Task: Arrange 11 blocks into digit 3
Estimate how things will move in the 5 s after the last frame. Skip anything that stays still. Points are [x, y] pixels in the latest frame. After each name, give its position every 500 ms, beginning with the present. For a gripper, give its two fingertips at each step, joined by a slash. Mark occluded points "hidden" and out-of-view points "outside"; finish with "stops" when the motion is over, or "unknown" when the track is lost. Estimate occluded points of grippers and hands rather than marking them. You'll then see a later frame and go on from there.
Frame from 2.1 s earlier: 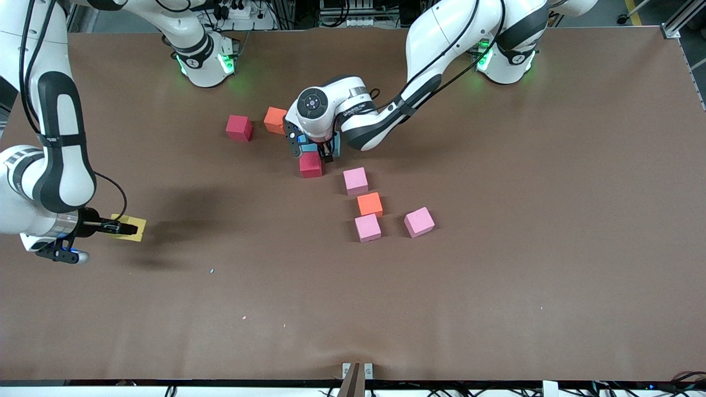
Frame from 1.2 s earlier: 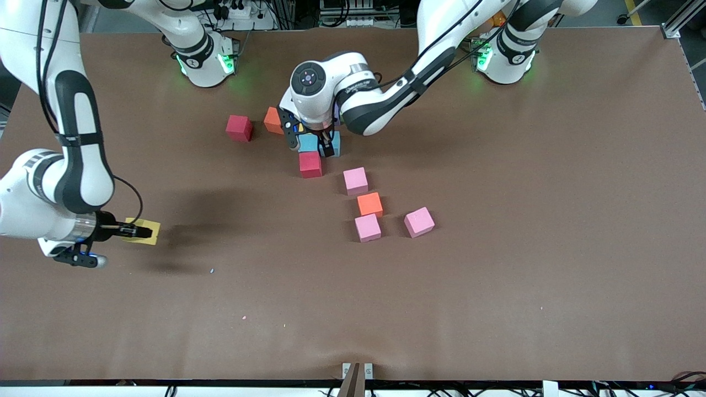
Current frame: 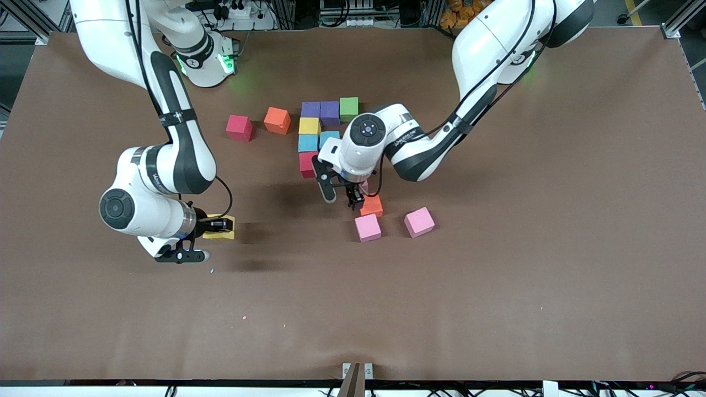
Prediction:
yellow block: [218, 227] [213, 229] [218, 229] [230, 231] [230, 237] [238, 234] [246, 232] [256, 231] [258, 231] [268, 230] [269, 230]
pink block: [355, 181] [356, 183] [355, 182] [355, 182] [355, 182] [353, 182] [352, 177] [353, 160] [358, 148] [356, 145] [351, 143]
robot's left gripper: [340, 178]/[351, 204] [346, 173]/[356, 199] [343, 167]/[353, 193] [342, 164]/[351, 190] [346, 164]/[354, 190] [354, 168]/[361, 192] [354, 171]/[358, 187] [355, 150]/[359, 165] [360, 137]/[363, 152] [356, 135]/[359, 150] [352, 131]/[355, 146]
robot's right gripper: [212, 228]/[228, 228] [201, 231]/[217, 231] [212, 231]/[228, 231] [224, 232]/[240, 232] [222, 237]/[239, 237] [231, 236]/[247, 235] [240, 232]/[257, 232] [248, 231]/[265, 231] [249, 232]/[266, 232] [260, 231]/[276, 231] [261, 231]/[278, 231]

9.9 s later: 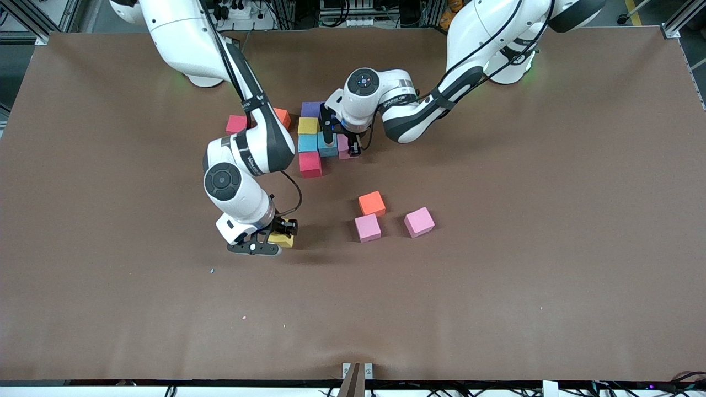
yellow block: [281, 234] [281, 234] [281, 234] [281, 234] [281, 234] [281, 234] [281, 234] [281, 234] [281, 234] [281, 234] [262, 236]

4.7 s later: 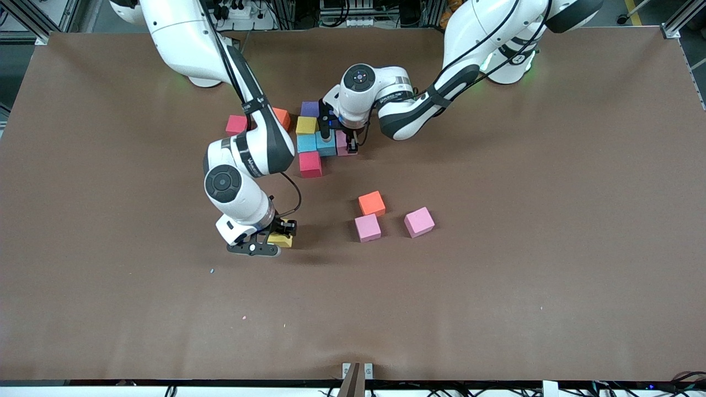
yellow block: [280, 234] [248, 238] [258, 232] [290, 222] [306, 209] [313, 199] [316, 190] [314, 185] stops
robot's left gripper: [347, 134]/[349, 149] [346, 129]/[350, 154] [348, 113]/[352, 139] [385, 136]/[398, 164] [441, 172]/[463, 199] [440, 193]/[463, 219] [406, 203]/[424, 228] [402, 202]/[419, 227] [415, 212]/[431, 237] [414, 210]/[429, 235] [413, 213]/[426, 234]
robot's right gripper: [272, 234]/[288, 235] [242, 236]/[258, 239] [247, 231]/[263, 235] [283, 220]/[299, 223] [296, 211]/[312, 213] [306, 199]/[322, 200] [307, 193]/[323, 193] [306, 186]/[321, 186] stops

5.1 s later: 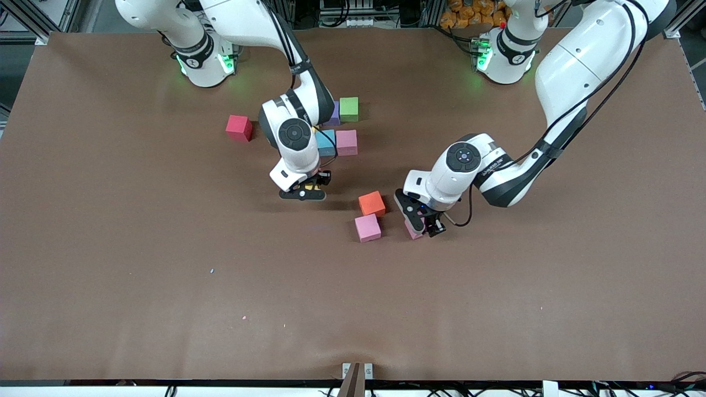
pink block: [419, 224] [404, 217] [390, 208] [386, 197] [377, 190] [370, 186] [360, 180] [349, 177] [342, 183] [336, 185] [331, 186]
robot's left gripper: [414, 215]/[424, 233] [400, 209]/[409, 225] [386, 200]/[395, 215] [382, 187]/[390, 203] [374, 179]/[382, 195] [368, 178]/[376, 193] [353, 168]/[360, 184] [348, 167]/[354, 183] [339, 173]/[344, 189] [333, 177]/[335, 192] [329, 179]/[330, 194]
robot's right gripper: [301, 185]/[317, 185] [299, 186]/[315, 186] [301, 188]/[316, 188] [301, 185]/[317, 185] [299, 183]/[315, 184] [295, 184]/[316, 184] [288, 184]/[317, 185] [252, 198]/[282, 203] [214, 214]/[245, 220] [197, 227]/[230, 230] [196, 229]/[229, 231]

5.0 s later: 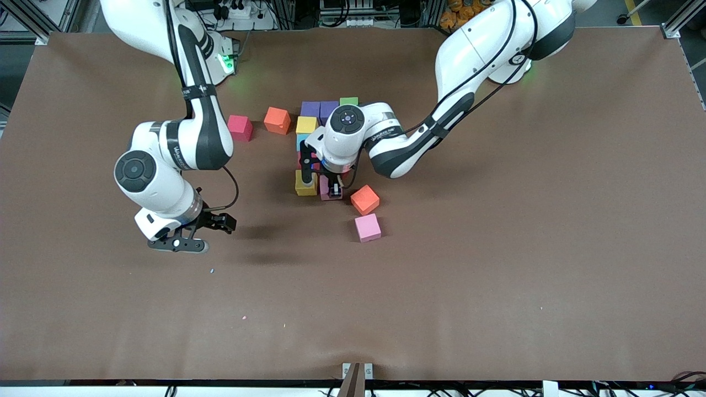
robot's left gripper: [329, 179]/[330, 194] [325, 178]/[326, 193] [325, 180]/[327, 195] [324, 177]/[326, 192] [325, 175]/[326, 189] [325, 174]/[326, 189] [325, 173]/[325, 188] [324, 173]/[325, 187] [324, 172]/[325, 187] [324, 166]/[324, 191] [322, 153]/[323, 180]

